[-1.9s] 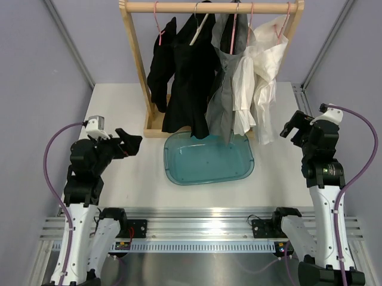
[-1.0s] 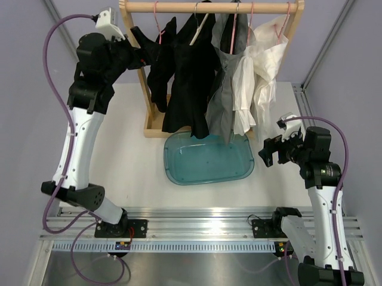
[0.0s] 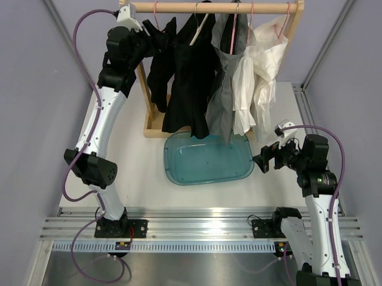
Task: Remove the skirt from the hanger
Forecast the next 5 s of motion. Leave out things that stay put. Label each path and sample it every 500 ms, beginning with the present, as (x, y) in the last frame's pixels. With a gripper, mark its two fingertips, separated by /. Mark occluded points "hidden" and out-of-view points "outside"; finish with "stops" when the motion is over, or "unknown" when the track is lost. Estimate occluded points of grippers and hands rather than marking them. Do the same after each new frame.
black skirt: (162, 64) (162, 64) (162, 62) (153, 65) (141, 113) (141, 152) (166, 170) (188, 175) (188, 172) (189, 170) (189, 169)
pink wire hanger: (161, 37) (161, 36) (161, 36) (148, 37) (138, 88) (140, 130) (172, 150) (193, 155) (192, 149) (189, 152) (185, 160)
robot's left gripper: (156, 38)/(167, 35) (162, 38)/(167, 37) (163, 36)/(164, 36) (152, 29)/(153, 29) (140, 72)/(141, 72) (139, 136)/(139, 136) (169, 155)/(170, 155) (194, 151)/(194, 151) (195, 142)/(196, 143) (195, 146)/(195, 146) (188, 164)/(189, 164)
robot's right gripper: (254, 157)/(271, 146) (254, 158)/(271, 146) (254, 158)/(271, 146) (253, 159)/(271, 147) (249, 168)/(263, 153) (243, 172)/(251, 154) (220, 161)/(227, 145) (204, 140)/(217, 132) (200, 146)/(211, 139) (215, 133)/(215, 133) (228, 135)/(228, 135)

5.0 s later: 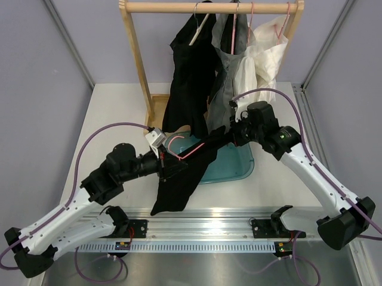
black skirt: (189, 169) (195, 167) (200, 166) (201, 165) (202, 165) (200, 167) (197, 169) (193, 168) (198, 165) (201, 167) (199, 172)
pink wire hanger: (185, 160) (189, 163) (192, 165) (193, 164) (194, 162) (196, 158) (196, 157) (193, 157) (190, 161) (191, 164) (194, 166)
robot's left gripper: (187, 165)/(187, 165) (188, 173)/(189, 173) (195, 173)/(195, 174) (198, 173)/(198, 174) (200, 168)/(200, 169) (200, 161)/(200, 161) (204, 161)/(204, 161) (202, 161)/(203, 161) (189, 164)/(189, 165) (192, 173)/(192, 174) (198, 174)/(199, 174)
robot's right gripper: (229, 136)/(229, 136) (233, 133)/(233, 133) (231, 125)/(231, 125) (228, 129)/(228, 129) (227, 131)/(227, 131) (223, 136)/(223, 136) (219, 137)/(219, 137) (224, 140)/(224, 140) (232, 137)/(232, 137) (225, 136)/(225, 136) (216, 145)/(217, 143)

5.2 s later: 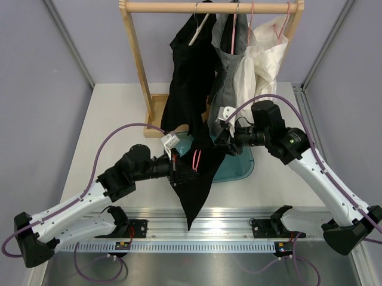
black skirt: (198, 174) (198, 176) (198, 179) (199, 182) (197, 184) (189, 186) (188, 180) stops
robot's left gripper: (199, 174)/(199, 175) (201, 175)/(201, 175) (203, 175)/(203, 175) (204, 176)/(205, 176) (205, 177)/(205, 178) (202, 169)/(205, 172) (201, 166)/(206, 170) (202, 166)/(207, 169) (203, 160)/(209, 165) (200, 161)/(205, 167) (201, 166)/(205, 172)
robot's right gripper: (213, 149)/(214, 143) (213, 167)/(209, 153) (203, 167)/(199, 156) (205, 164)/(201, 151) (204, 164)/(202, 157) (205, 157)/(205, 155) (205, 156)/(205, 156) (207, 158)/(207, 158) (206, 163)/(206, 163) (206, 166)/(206, 166) (206, 167)/(206, 167)

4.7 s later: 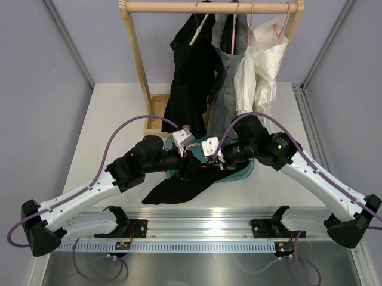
black skirt: (191, 182) (191, 181) (180, 181) (168, 181) (168, 180) (170, 180) (171, 182) (171, 184) (172, 189) (171, 187) (171, 184)
pink wire hanger: (196, 169) (196, 170) (188, 169) (180, 167) (177, 165) (178, 165) (180, 168) (182, 171) (182, 177) (181, 174) (180, 171)
robot's left gripper: (201, 164)/(206, 170) (202, 166)/(206, 173) (191, 168)/(196, 174) (188, 164)/(193, 170) (185, 160)/(191, 165) (187, 162)/(192, 167) (191, 166)/(195, 172) (191, 167)/(196, 176) (186, 163)/(193, 181) (189, 165)/(192, 174) (190, 169)/(190, 170)
robot's right gripper: (206, 166)/(206, 166) (205, 167)/(205, 167) (205, 164)/(205, 162) (202, 164)/(201, 158) (198, 154)/(203, 140) (204, 166)/(201, 144) (203, 161)/(200, 152) (205, 164)/(205, 164) (207, 168)/(207, 168) stops

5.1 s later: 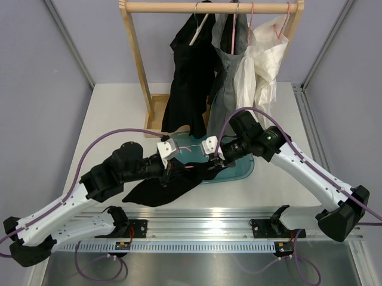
black skirt: (171, 183) (167, 187) (169, 187) (171, 187) (169, 184) (169, 180) (169, 178) (167, 176) (166, 174) (149, 170) (144, 172)
pink wire hanger: (179, 170) (171, 170) (171, 166) (172, 161) (167, 161) (165, 162) (160, 156) (155, 141) (149, 126) (126, 112) (129, 112)
robot's left gripper: (189, 169)/(189, 169) (181, 169)/(182, 170) (183, 163)/(184, 163) (183, 159)/(183, 159) (175, 160)/(175, 160) (173, 163)/(174, 163) (165, 160)/(165, 160) (159, 157)/(160, 157) (156, 138)/(156, 138) (117, 114)/(118, 114) (131, 109)/(132, 109)
robot's right gripper: (207, 168)/(206, 167) (204, 160)/(203, 146) (191, 152)/(197, 141) (183, 159)/(190, 150) (194, 140)/(194, 140) (204, 135)/(204, 135) (220, 134)/(220, 134) (220, 139)/(220, 139) (194, 147)/(194, 147) (166, 140)/(166, 140) (156, 161)/(156, 161)

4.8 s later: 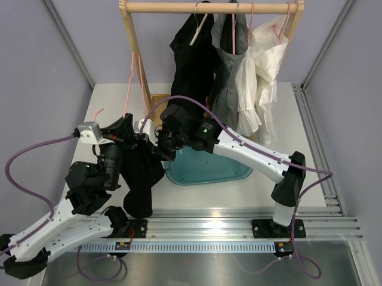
black skirt: (142, 173) (147, 168) (153, 168) (152, 175) (148, 183) (148, 185) (146, 186) (143, 187) stops
pink wire hanger: (128, 113) (129, 110) (137, 116) (145, 129) (161, 151) (177, 158) (183, 153) (186, 148) (187, 149) (191, 147) (187, 148)
robot's left gripper: (130, 113)/(131, 113) (129, 109)/(129, 109) (139, 113)/(139, 113) (130, 131)/(130, 131) (155, 153)/(155, 153) (173, 161)/(173, 161) (174, 157)/(174, 159) (170, 153)/(173, 161) (168, 160)/(169, 161) (165, 165)/(166, 167) (162, 166)/(162, 167)
robot's right gripper: (153, 160)/(153, 160) (165, 163)/(165, 163) (173, 153)/(173, 141) (192, 145)/(189, 128) (213, 157)/(205, 137) (200, 158)/(193, 141) (190, 155)/(190, 155) (210, 141)/(210, 141) (206, 145)/(206, 145) (211, 142)/(211, 142) (214, 149)/(210, 133)

